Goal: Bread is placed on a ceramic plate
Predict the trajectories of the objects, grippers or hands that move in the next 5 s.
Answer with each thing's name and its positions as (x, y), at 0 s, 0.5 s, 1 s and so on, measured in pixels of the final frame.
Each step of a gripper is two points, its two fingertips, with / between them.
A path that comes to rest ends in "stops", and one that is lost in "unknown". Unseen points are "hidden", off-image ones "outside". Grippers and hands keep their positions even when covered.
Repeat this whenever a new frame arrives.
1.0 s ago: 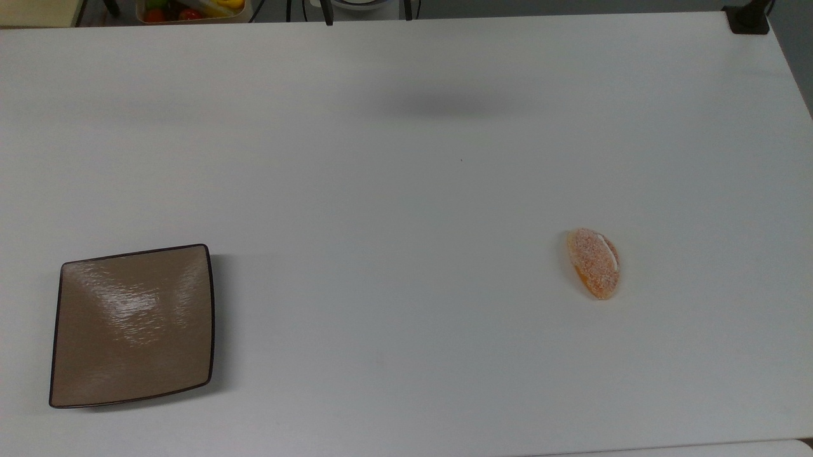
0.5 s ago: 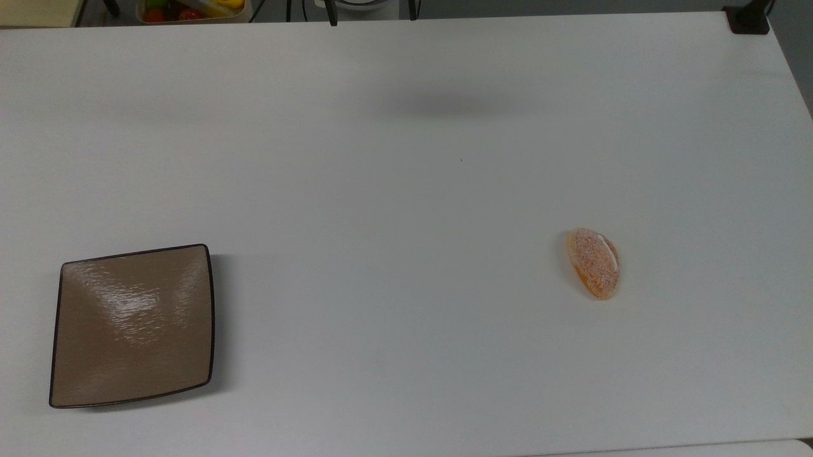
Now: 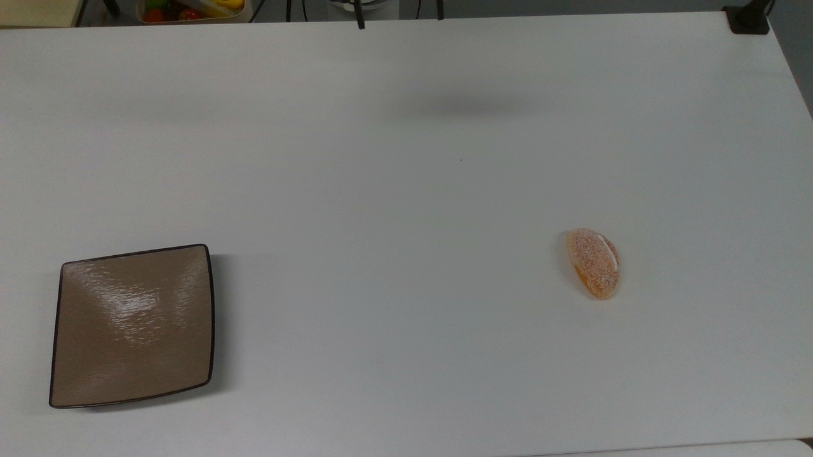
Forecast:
oval bread roll: (593, 264) (593, 264) (593, 264) (593, 264) (593, 264) (593, 264) (593, 264) (596, 265) (598, 249) (570, 190) (486, 110)
gripper: (366, 25)/(437, 17) (439, 48)/(513, 34) (532, 108)/(604, 95) (577, 191)/(643, 179) (590, 233)/(651, 220) (575, 256)/(630, 244) (567, 267)/(619, 255) (578, 269)/(606, 263) (586, 251)/(600, 248) (561, 194)/(576, 192) (477, 113)/(493, 112)

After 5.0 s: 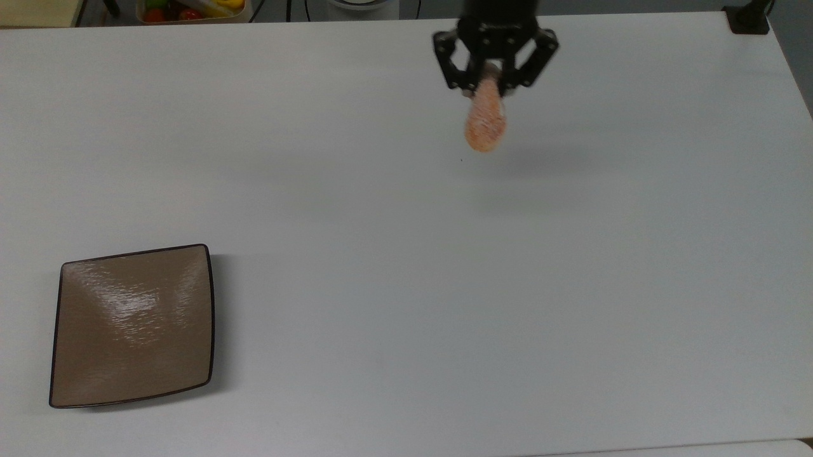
oval bread roll: (485, 109) (335, 101) (202, 111) (128, 192) (114, 279) (137, 321) (148, 326) stops
gripper: (475, 111)/(491, 111) (327, 100)/(343, 99) (200, 112)/(215, 110) (126, 198)/(142, 198) (112, 283)/(129, 283) (131, 324)/(150, 324) (114, 321)/(174, 321) (104, 309)/(178, 310) (108, 210)/(189, 211) (168, 34)/(243, 37) outside

